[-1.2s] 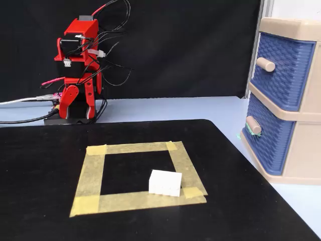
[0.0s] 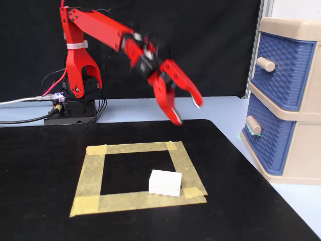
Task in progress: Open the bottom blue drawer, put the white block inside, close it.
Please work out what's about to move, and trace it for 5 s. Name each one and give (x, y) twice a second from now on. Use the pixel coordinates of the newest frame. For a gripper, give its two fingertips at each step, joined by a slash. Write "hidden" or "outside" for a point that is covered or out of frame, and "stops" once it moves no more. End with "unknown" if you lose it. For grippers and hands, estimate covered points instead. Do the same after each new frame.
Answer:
white block: (165, 183) (165, 183) (165, 183) (165, 183) (165, 183) (165, 183) (165, 183) (165, 183) (166, 182) (155, 131) (182, 78)
blue drawer with green-marked handle: (299, 132) (299, 132) (299, 132) (254, 130) (243, 129) stops
red robot gripper: (200, 107)/(181, 124) (240, 113)/(233, 138) (253, 118)/(251, 136) (209, 119)/(206, 134) (172, 120)/(158, 138) (157, 111)/(134, 115) (170, 147)/(155, 155) (173, 170)/(163, 182) (171, 176)/(159, 191) (164, 127)/(140, 140) (195, 73)/(167, 87)

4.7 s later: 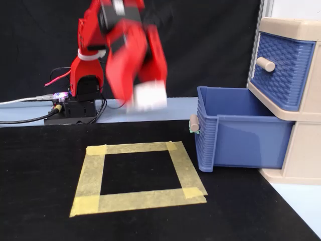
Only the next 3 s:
white block: (147, 96) (206, 66) hidden hidden hidden hidden hidden
blue drawer with green-marked handle: (243, 129) (243, 129) (243, 129) (243, 129) (254, 130) (299, 132) (299, 132)
red robot gripper: (160, 92)/(128, 104) (218, 61)/(193, 76) (209, 58)/(183, 71) (198, 68)/(171, 77) (199, 121)/(171, 122) (233, 116)/(205, 126) (116, 80)/(84, 79)

